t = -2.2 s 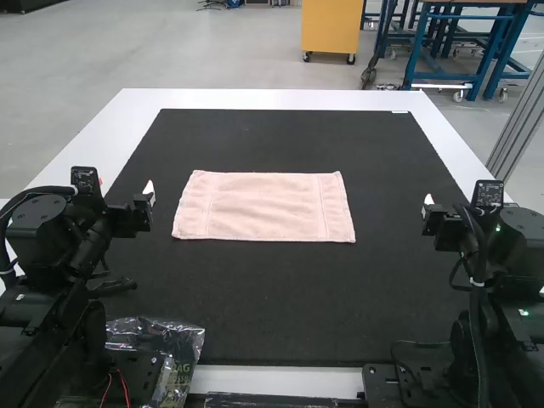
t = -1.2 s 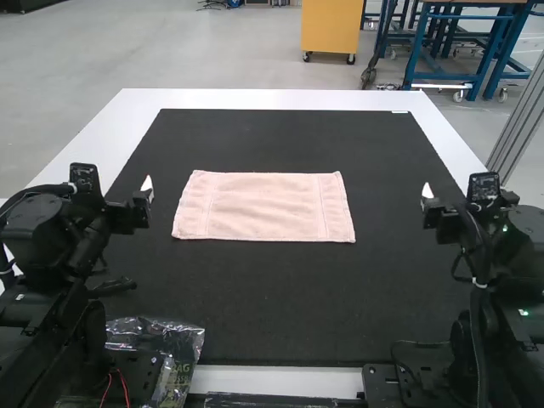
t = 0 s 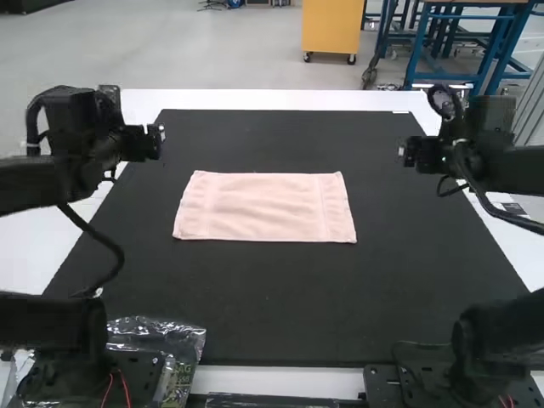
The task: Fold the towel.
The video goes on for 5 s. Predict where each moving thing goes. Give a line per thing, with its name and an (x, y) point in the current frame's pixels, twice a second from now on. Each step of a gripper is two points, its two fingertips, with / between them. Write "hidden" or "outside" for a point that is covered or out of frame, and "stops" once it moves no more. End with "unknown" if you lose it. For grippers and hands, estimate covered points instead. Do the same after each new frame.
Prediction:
pink towel: (264, 207) (264, 207) (264, 207) (264, 207) (264, 207) (264, 207) (264, 205) (264, 202) (264, 204) (264, 212) (264, 217)
robot's left gripper: (116, 132)/(158, 131) (152, 181)/(185, 178) (158, 181)/(188, 179) (162, 182)/(191, 183) (166, 181)/(193, 183) (174, 183)/(189, 185) (187, 184)/(187, 184) (186, 167)/(186, 167) (178, 177)/(178, 177) (173, 193)/(173, 193) (169, 215)/(175, 215)
robot's right gripper: (404, 152)/(443, 150) (385, 172)/(420, 171) (353, 181)/(384, 178) (336, 186)/(364, 183) (333, 189)/(360, 186) (340, 188)/(354, 186) (345, 186)/(345, 186) (350, 167)/(350, 167) (353, 181)/(353, 181) (356, 200)/(356, 200) (355, 222)/(362, 221)

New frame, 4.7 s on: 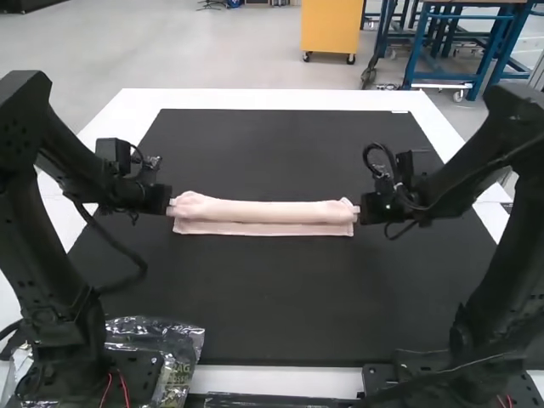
pink towel: (264, 216) (264, 218) (263, 218) (263, 218) (263, 218) (277, 211) (272, 210) (256, 212) (243, 212) (235, 213) (235, 213)
robot's left gripper: (172, 204)/(172, 204) (158, 215)/(186, 217) (144, 203)/(175, 199) (144, 196)/(174, 192) (145, 197)/(175, 192) (138, 197)/(167, 191) (137, 195)/(167, 189) (138, 195)/(168, 190) (124, 196)/(154, 190) (114, 201)/(145, 195) (105, 207)/(137, 200)
robot's right gripper: (357, 211)/(357, 211) (346, 224)/(374, 220) (343, 205)/(372, 202) (336, 217)/(364, 215) (337, 221)/(337, 221) (358, 201)/(358, 201) (315, 192)/(315, 192) (265, 198)/(265, 198) (227, 200)/(227, 200) (201, 203)/(215, 199) (196, 193)/(197, 193)

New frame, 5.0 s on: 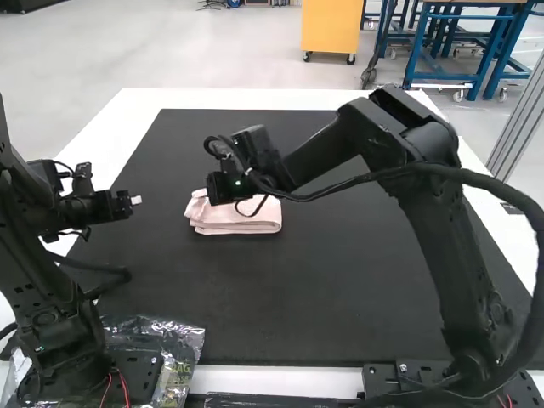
robot's left gripper: (105, 207)/(137, 200) (107, 211)/(138, 203) (106, 210)/(138, 202) (108, 209)/(139, 202) (110, 208)/(140, 201) (110, 194)/(141, 187) (150, 136)/(178, 130) (130, 76)/(167, 73) (65, 67)/(117, 71) (50, 91)/(107, 92) (105, 175)/(150, 176)
robot's right gripper: (196, 193)/(197, 193) (212, 182)/(212, 182) (218, 204)/(218, 204) (211, 202)/(211, 202) (210, 215)/(210, 215) (214, 196)/(214, 196) (258, 78)/(283, 83) outside outside (480, 114)/outside (440, 194)/(492, 192)

